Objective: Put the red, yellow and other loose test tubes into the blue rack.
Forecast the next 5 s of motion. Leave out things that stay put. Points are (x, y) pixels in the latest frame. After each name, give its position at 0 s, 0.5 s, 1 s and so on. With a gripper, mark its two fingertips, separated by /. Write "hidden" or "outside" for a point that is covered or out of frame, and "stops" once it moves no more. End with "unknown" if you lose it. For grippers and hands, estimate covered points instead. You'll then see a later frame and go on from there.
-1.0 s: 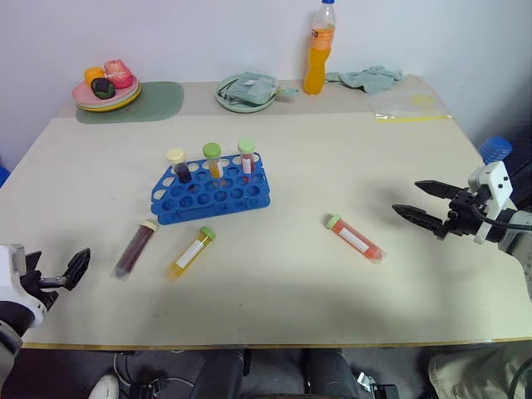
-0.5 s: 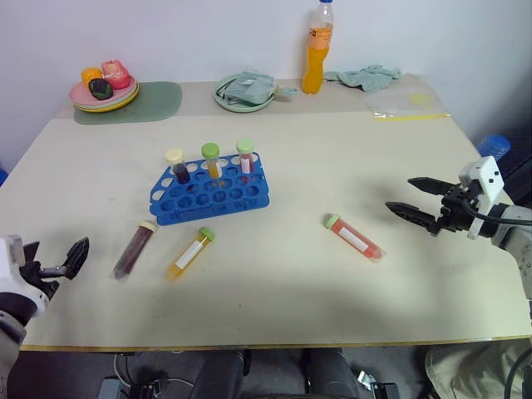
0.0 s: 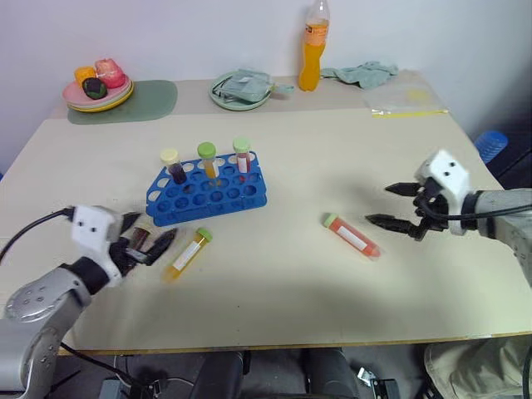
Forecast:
red test tube with pale green cap: (354, 238) (354, 238) (307, 202) (254, 165) (236, 168) (235, 168) (236, 173) (239, 180) (244, 181) stops
yellow test tube with green cap: (187, 254) (187, 254) (187, 254) (187, 254) (187, 254) (187, 254) (187, 254) (187, 254) (187, 254) (178, 257) (167, 195)
left gripper: (141, 214)/(177, 229) (247, 249)/(265, 292) (217, 242)/(242, 274) (181, 214)/(211, 231) (184, 206)/(216, 223) (191, 205)/(223, 223) (194, 205)/(226, 224) (187, 194)/(219, 217) (173, 235)/(197, 250) (178, 242)/(194, 251) (155, 181)/(176, 183)
right gripper: (365, 217)/(384, 189) (335, 237)/(356, 217) (293, 203)/(305, 187) (242, 162)/(259, 153) (224, 162)/(241, 155) (224, 161)/(242, 155) (221, 169)/(241, 155) (223, 165)/(249, 139) (263, 255)/(268, 213) (256, 262)/(261, 219) (254, 256)/(264, 218)

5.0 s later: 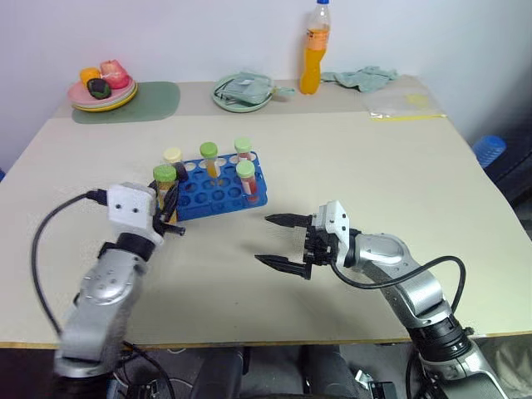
yellow test tube with green cap: (167, 195) (193, 181) (206, 173) (210, 182) (209, 188) stops
dark purple test tube with cream cap: hidden (130, 250) (130, 250) (130, 250) (130, 250) (129, 251) (121, 254) (142, 198) (168, 175) (172, 177) (172, 189)
left gripper: (155, 181)/(176, 183) (182, 170)/(203, 167) (196, 165)/(215, 160) (195, 164)/(218, 161) (155, 154)/(199, 157) (90, 193)/(131, 202) (113, 241)/(131, 252) (134, 194)/(153, 199) (157, 173)/(177, 171) (163, 178)/(180, 175) (152, 177)/(183, 178)
right gripper: (254, 256)/(264, 218) (252, 249)/(264, 214) (252, 247)/(266, 214) (253, 249)/(267, 215) (253, 250)/(267, 216) (252, 251)/(265, 218) (250, 252)/(263, 217) (249, 252)/(261, 217) (249, 251)/(261, 217) (249, 249)/(263, 216) (257, 243)/(272, 210)

